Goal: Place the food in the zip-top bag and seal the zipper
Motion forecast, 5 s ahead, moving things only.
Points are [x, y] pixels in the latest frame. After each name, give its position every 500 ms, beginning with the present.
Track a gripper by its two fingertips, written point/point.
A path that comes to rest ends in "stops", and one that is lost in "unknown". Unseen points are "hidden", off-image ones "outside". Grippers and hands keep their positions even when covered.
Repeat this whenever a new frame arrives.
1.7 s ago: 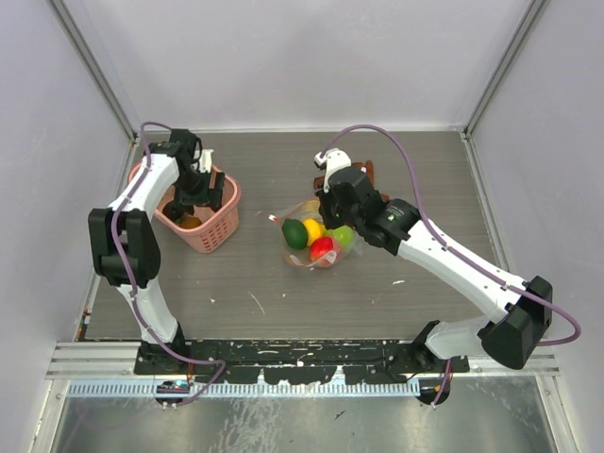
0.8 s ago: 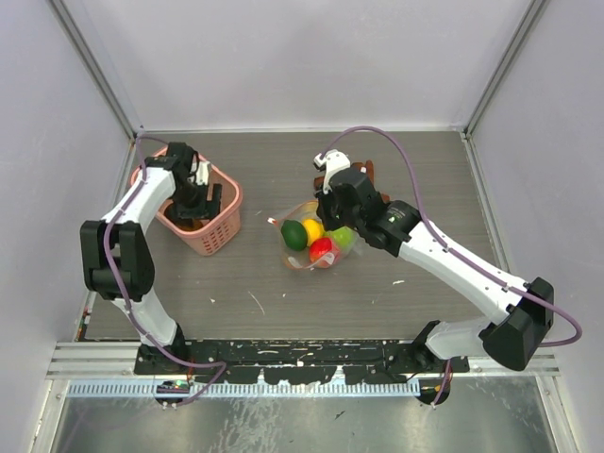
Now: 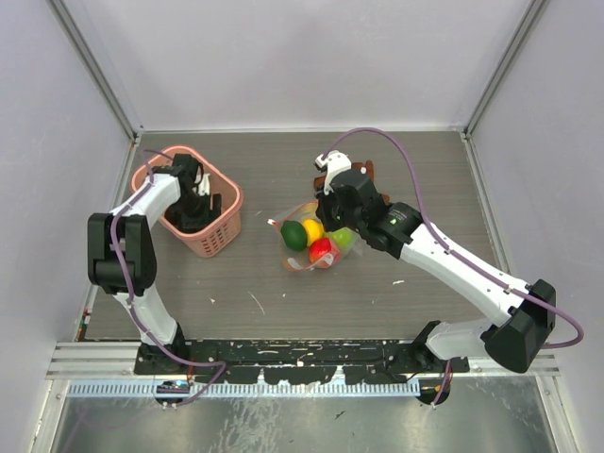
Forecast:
red-yellow mango: hidden hidden hidden [200, 207] [201, 198] [227, 207] [270, 237] [289, 246] [296, 237] [299, 241] [300, 245]
robot's left gripper: [200, 239]/[221, 236] [204, 235]/[225, 230] [206, 237]/[225, 230] [199, 225]/[218, 218] [192, 205]/[212, 198] [229, 211]/[248, 211] [267, 246]/[284, 250] [284, 255]/[303, 259] [288, 239]/[308, 242] [288, 237]/[313, 242] [275, 238]/[300, 242]

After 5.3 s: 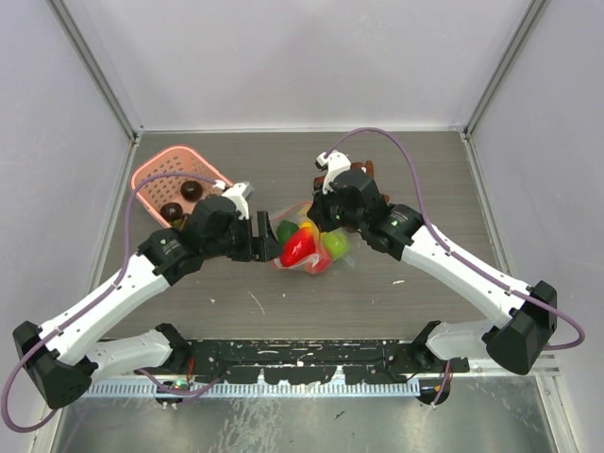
clear zip-top bag: [312, 240] [312, 240] [304, 238] [303, 237] [306, 235] [311, 234] [314, 234] [320, 233] stops
red-yellow mango: [299, 245] [300, 246] [301, 239] [306, 235] [313, 230] [318, 226] [319, 227] [329, 227] [336, 228] stops
dark green avocado: [288, 234] [288, 235] [282, 236] [283, 236] [287, 231] [290, 225] [293, 225] [302, 223] stops
yellow lemon: [308, 232] [308, 233] [300, 244] [296, 243] [298, 237] [302, 232] [305, 232] [313, 230] stops
red apple: [317, 260] [317, 260] [307, 263] [305, 263] [307, 259] [309, 255] [311, 255] [316, 254] stops
green apple: [334, 244] [334, 244] [324, 251] [320, 251] [323, 249] [328, 247] [331, 249] [338, 251] [343, 253] stops
robot's left gripper: [259, 249]/[283, 250] [269, 258]/[280, 257] [281, 247]/[282, 247] [282, 239]/[283, 239] [278, 236]/[279, 236] [286, 235]/[287, 235] [285, 235]/[286, 235] [284, 224]/[285, 224] [284, 224]/[289, 225] [238, 201]/[261, 201] [177, 193]/[206, 187]
robot's right gripper: [309, 214]/[310, 214] [309, 215]/[310, 214] [314, 213]/[315, 212] [331, 216]/[331, 216] [339, 206]/[340, 206] [327, 209]/[341, 203] [319, 199]/[323, 196] [344, 191]/[344, 191] [343, 201]/[344, 201] [335, 201]/[335, 201] [333, 202]/[334, 202]

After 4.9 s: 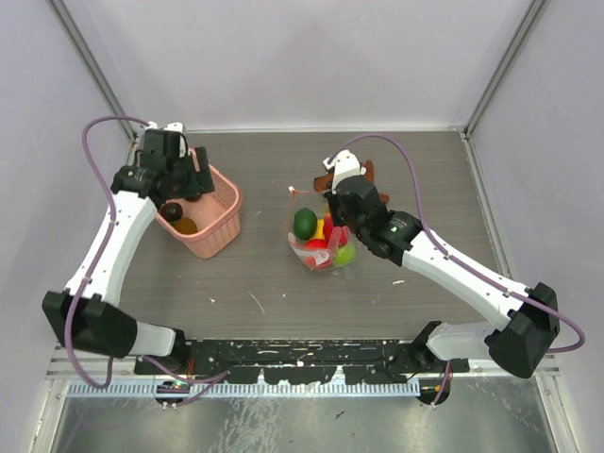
dark purple fruit with green stem: [171, 211] [171, 211] [172, 210] [176, 208] [181, 205] [186, 199] [194, 196] [230, 206] [276, 215] [296, 219] [298, 228]
robot's left gripper: [184, 191]/[212, 186] [168, 200]/[196, 195] [161, 197]/[191, 194] [164, 209]/[192, 206] [171, 209]/[192, 206] [172, 199]/[193, 193] [179, 192]/[201, 185] [219, 199]/[239, 197] [275, 212]/[291, 221] [298, 209]/[312, 225] [304, 209]/[317, 229]
robot's right gripper: [333, 202]/[334, 202] [331, 201]/[332, 201] [329, 202]/[329, 202] [329, 203]/[329, 203] [329, 203]/[330, 203] [329, 203]/[330, 203] [330, 203]/[330, 203] [328, 202]/[328, 202] [323, 206]/[323, 205] [319, 208]/[319, 208] [317, 209]/[318, 209]

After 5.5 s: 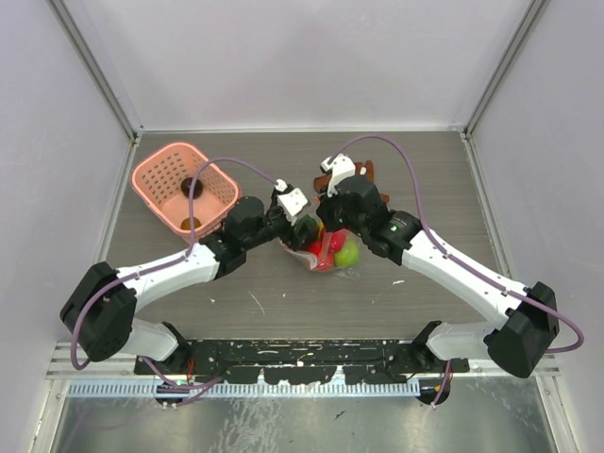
clear zip-top bag: [323, 238] [326, 239] [327, 239] [327, 239] [323, 239] [318, 241] [314, 241] [315, 240] [320, 233] [330, 233] [337, 233]
red-yellow mango: [333, 237] [335, 236] [336, 236] [336, 236] [333, 236] [328, 236] [324, 236] [326, 233] [335, 227] [346, 227] [351, 225]
dark purple fruit with green stem: [300, 236] [302, 246] [303, 250] [303, 250] [304, 247] [305, 241] [306, 236] [308, 234] [314, 229] [322, 232] [324, 238]
dark green avocado: [307, 230] [307, 234] [308, 235] [308, 236] [305, 236] [299, 237] [295, 237] [296, 234] [299, 229] [311, 232] [320, 232]
yellow lemon: [323, 231] [324, 232] [325, 232] [325, 232] [320, 236] [313, 244] [307, 250] [309, 247] [317, 234] [333, 226] [337, 227]
red apple: [320, 257] [325, 258] [327, 259] [327, 259] [322, 261] [313, 264] [306, 267] [310, 265] [317, 257] [331, 255] [342, 252]
green apple: [345, 253] [350, 251] [351, 250] [351, 250] [345, 254] [335, 261] [327, 267] [331, 264] [339, 256] [354, 251] [365, 243]
robot's left gripper: [301, 205]/[318, 228] [292, 209]/[312, 231] [273, 231]/[296, 237] [280, 249]/[290, 248] [288, 243]/[289, 243] [286, 236]/[287, 236] [285, 234]/[286, 234] [290, 236]/[290, 236] [285, 233]/[286, 233] [281, 232]/[287, 232] [238, 204]/[259, 203]
robot's right gripper: [318, 212]/[318, 212] [320, 213]/[321, 213] [320, 214]/[320, 214] [319, 214]/[319, 214] [321, 214]/[322, 214] [333, 213]/[334, 213] [343, 196]/[344, 196] [337, 202]/[338, 202] [343, 199]/[344, 199] stops

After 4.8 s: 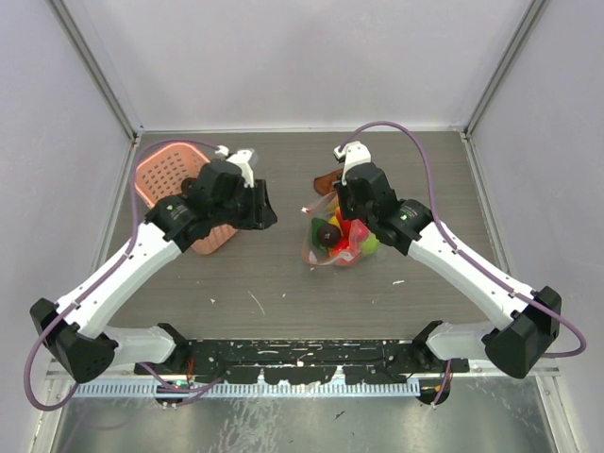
red-yellow mango: [352, 225] [349, 226] [347, 226] [347, 226] [347, 227] [347, 227] [347, 227] [346, 228] [346, 228] [345, 229] [340, 231]
dark purple fruit with green stem: [328, 235] [316, 242] [314, 243] [313, 243] [314, 244] [314, 244] [314, 244] [313, 245] [313, 245] [312, 246] [308, 251]
dark purple round fruit: [192, 188] hidden [192, 188] [192, 188] [194, 185] [197, 182] [194, 175] [198, 167] [238, 177] [276, 205] [303, 225]
red apple: [343, 252] [341, 252] [339, 252] [338, 252] [338, 252] [339, 253] [339, 253] [338, 254] [338, 254] [337, 254] [333, 258]
robot's left gripper: [260, 216]/[275, 217] [198, 191]/[227, 186] [173, 191]/[199, 178] [179, 187]/[203, 178] [186, 186]/[205, 181] [191, 187]/[208, 183] [184, 178]/[201, 173] [189, 172]/[205, 165] [231, 179]/[247, 178] [268, 204]/[283, 211] [299, 225]/[315, 239]
robot's right gripper: [343, 199]/[343, 199] [341, 200]/[342, 199] [337, 201]/[338, 201] [335, 201]/[336, 201] [335, 201]/[336, 201] [335, 202]/[336, 202] [336, 202]/[336, 202] [334, 203]/[334, 203] stops

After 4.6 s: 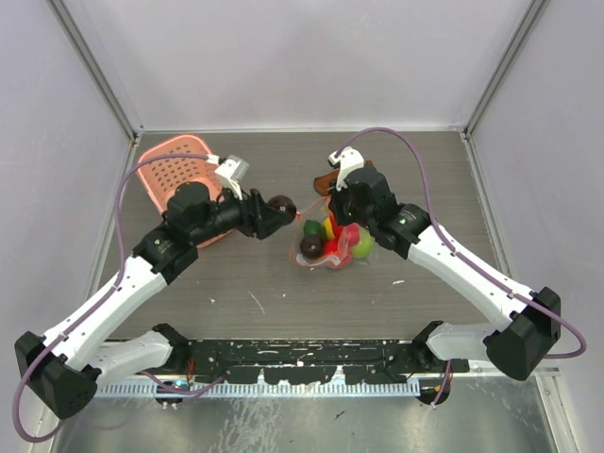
dark purple round fruit: [281, 210] [307, 228] [316, 233] stops
robot's left gripper: [273, 208]/[288, 216] [300, 225]/[316, 239] [309, 229]/[325, 245] [307, 220]/[329, 239] [297, 220]/[321, 238] [261, 226]/[294, 241] [191, 200]/[229, 201] [169, 189]/[204, 184] [174, 196]/[200, 193] [179, 214]/[204, 210] [183, 226]/[206, 220]

